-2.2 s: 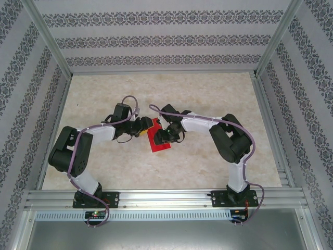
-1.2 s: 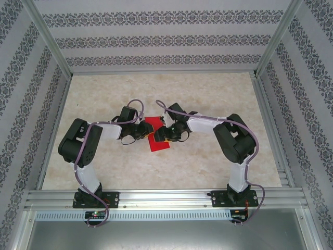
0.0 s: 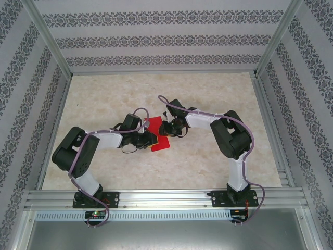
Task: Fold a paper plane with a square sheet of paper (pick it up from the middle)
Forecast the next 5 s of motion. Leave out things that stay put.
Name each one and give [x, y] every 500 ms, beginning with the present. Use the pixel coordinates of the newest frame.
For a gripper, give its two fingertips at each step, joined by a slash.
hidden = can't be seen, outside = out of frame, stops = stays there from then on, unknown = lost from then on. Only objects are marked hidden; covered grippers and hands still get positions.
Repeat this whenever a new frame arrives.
folded red paper: [157, 133] [157, 133] [157, 133] [157, 133] [157, 130] [156, 123] [150, 111] [149, 126] [152, 133] stops
robot's left gripper: [156, 144]/[158, 142] [156, 142]/[158, 141] [159, 136]/[161, 134] [153, 140]/[154, 139] [153, 131]/[154, 131] [152, 131]/[153, 131] [146, 117]/[146, 117] [149, 133]/[149, 133] [146, 139]/[147, 139] [149, 143]/[153, 142] [154, 137]/[158, 135]
robot's right gripper: [161, 135]/[164, 135] [161, 135]/[164, 136] [161, 135]/[164, 135] [160, 132]/[163, 133] [161, 126]/[163, 127] [167, 124]/[169, 125] [174, 120]/[178, 121] [169, 120]/[172, 121] [156, 130]/[157, 131] [156, 134]/[157, 135] [157, 135]/[158, 135]

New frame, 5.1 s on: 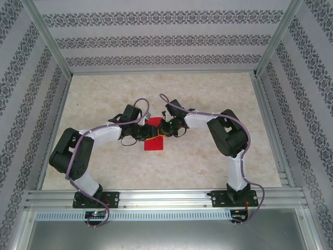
robot's right gripper: [157, 134]/[159, 135] [159, 129]/[162, 131] [161, 128]/[165, 130] [159, 131]/[160, 131] stops

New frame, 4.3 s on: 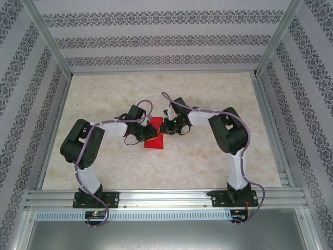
robot's left gripper: [155, 137]/[157, 137] [154, 138]/[156, 137] [154, 139]/[156, 138] [154, 139]/[156, 138] [154, 139]/[156, 138] [154, 138]/[155, 138] [152, 135]/[154, 134] [151, 136]/[153, 135] [142, 132]/[144, 131] [151, 132]/[152, 132] [153, 137]/[153, 137]

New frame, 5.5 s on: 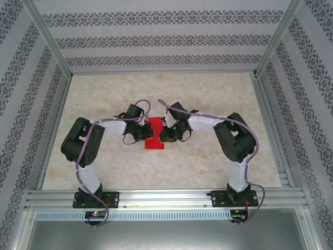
robot's left gripper: [153, 137]/[153, 137] [153, 137]/[153, 137] [153, 137]/[153, 137] [153, 137]/[153, 137] [153, 137]/[153, 137] [153, 137]/[153, 137] [153, 137]/[154, 137] [153, 137]/[154, 137] [153, 137]/[154, 137] [156, 136]/[157, 135] [159, 141]/[160, 141]
robot's right gripper: [160, 142]/[161, 142] [160, 146]/[161, 146] [161, 147]/[162, 147] [162, 147]/[163, 147] [161, 146]/[162, 146] [161, 148]/[162, 148] [164, 152]/[165, 152] [159, 142]/[160, 142] [162, 147]/[163, 147] stops

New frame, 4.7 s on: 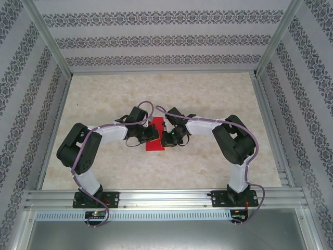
robot's left gripper: [158, 138]/[159, 138] [159, 142]/[159, 142] [157, 141]/[158, 141] [148, 134]/[149, 134] [151, 127]/[152, 127] [153, 136]/[153, 136] stops
robot's right gripper: [163, 147]/[163, 147] [163, 147]/[163, 147] [164, 147]/[164, 147] [164, 147]/[165, 147] [163, 147]/[164, 147] [163, 147]/[163, 147] [157, 140]/[158, 140] [154, 140]/[155, 140] [156, 142]/[156, 142] [157, 144]/[157, 144] [162, 148]/[163, 148]

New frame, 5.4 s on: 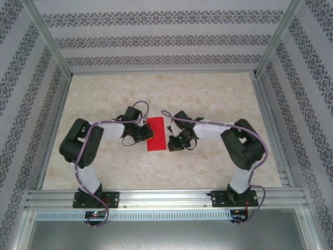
folded red paper: [156, 134] [156, 134] [156, 134] [156, 134] [156, 133] [154, 130] [150, 122] [149, 112] [154, 117] [159, 123] [161, 124]
robot's left gripper: [153, 137]/[153, 137] [150, 134]/[155, 131] [147, 136]/[152, 132] [149, 137]/[155, 134] [154, 138]/[158, 136] [156, 136]/[156, 136] [144, 113]/[144, 113] [144, 116]/[144, 116] [156, 125]/[157, 126] [160, 129]/[169, 134] [137, 121]/[152, 120]
robot's right gripper: [170, 150]/[170, 150] [164, 135]/[168, 136] [159, 133]/[163, 133] [161, 133]/[162, 134] [162, 133]/[163, 134] [167, 123]/[175, 127] [181, 111]/[192, 115] [193, 101]/[208, 109] [206, 106]/[221, 116] [202, 105]/[217, 115] [174, 106]/[185, 110]

